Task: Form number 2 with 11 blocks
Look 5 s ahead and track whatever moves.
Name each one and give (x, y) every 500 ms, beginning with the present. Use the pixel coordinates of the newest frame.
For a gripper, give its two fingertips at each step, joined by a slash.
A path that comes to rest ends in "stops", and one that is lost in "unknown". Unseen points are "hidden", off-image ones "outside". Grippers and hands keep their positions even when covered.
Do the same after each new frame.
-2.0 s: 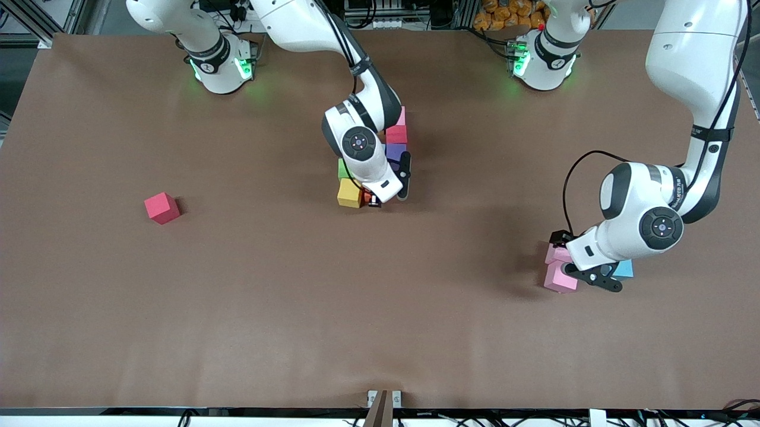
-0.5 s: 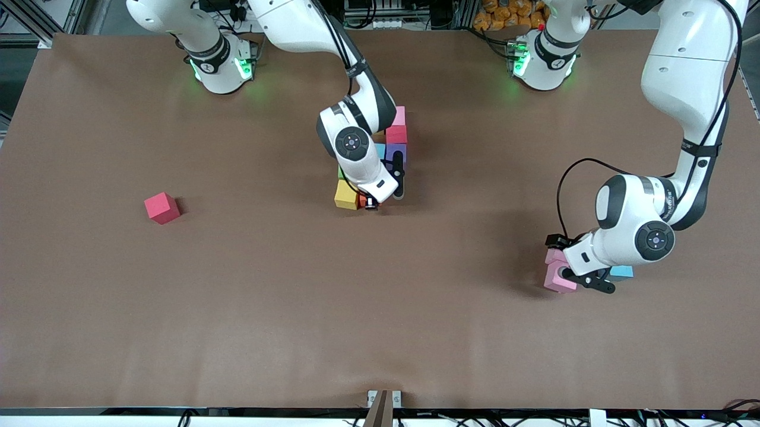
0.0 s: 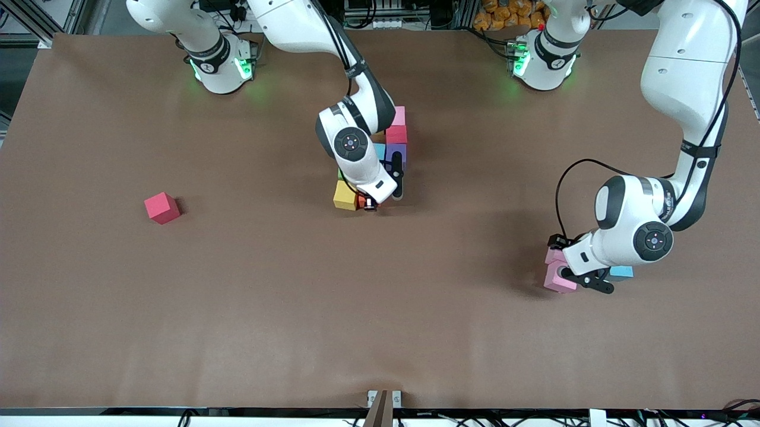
pink block: (557, 257) (556, 261) (543, 261) (528, 256) (510, 240) (489, 225) (465, 219) (442, 209) (425, 204) (410, 201) (395, 198)
pink block: (560, 278) (558, 284) (554, 290) stops
robot's left gripper: (553, 247)/(578, 256) (556, 252)/(573, 258) (545, 254)/(563, 262) (528, 241)/(547, 252) (503, 226)/(520, 239) (484, 218)/(499, 233) (461, 206)/(474, 221) (440, 193)/(450, 209) (418, 188)/(426, 204) (401, 188)/(408, 204) (394, 187)/(398, 202)
robot's right gripper: (375, 205)/(375, 186) (374, 205)/(374, 187) (371, 209)/(373, 185) (366, 214)/(369, 185) (360, 207)/(363, 177) (311, 221)/(321, 188) (219, 244)/(244, 214) (140, 234)/(174, 215) (113, 187)/(154, 174) (45, 127)/(97, 128) (20, 137)/(72, 140)

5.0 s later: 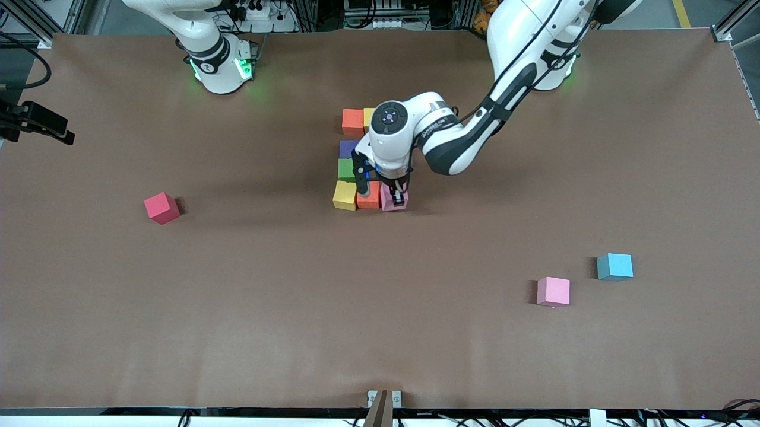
robot's left gripper: (394, 186)/(397, 202) (395, 186)/(396, 202) (396, 186)/(396, 202) (393, 183)/(393, 198) (393, 183)/(393, 199) (393, 182)/(393, 202) (390, 183)/(391, 212) (385, 183)/(391, 212) (403, 194)/(417, 224) (416, 203)/(447, 227) (491, 212)/(535, 227)
robot's right gripper: (21, 138)/(72, 140) (23, 139)/(71, 141) (30, 139)/(77, 141) (35, 141)/(82, 142) (41, 142)/(86, 142) (41, 142)/(87, 142) (41, 142)/(87, 142) (39, 142)/(85, 142) stops

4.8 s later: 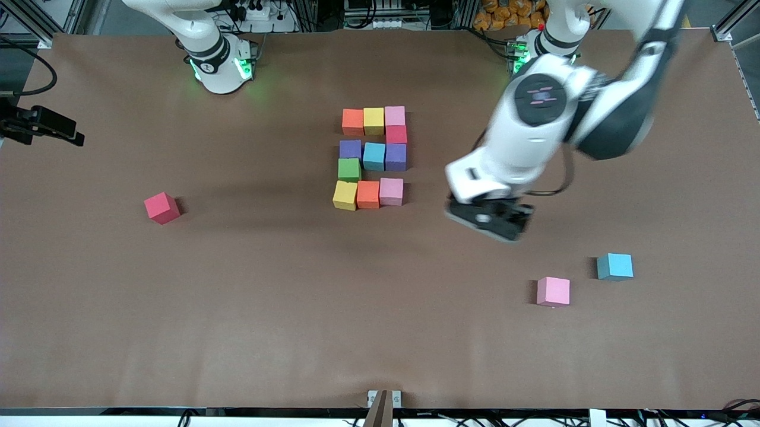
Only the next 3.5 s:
robot's left gripper: (460, 212)/(499, 230) (559, 198)/(609, 206) (608, 193)/(660, 194) (641, 174)/(690, 170) (652, 174)/(701, 170) (648, 171)/(699, 171) (636, 160)/(688, 162) (630, 153)/(683, 156)

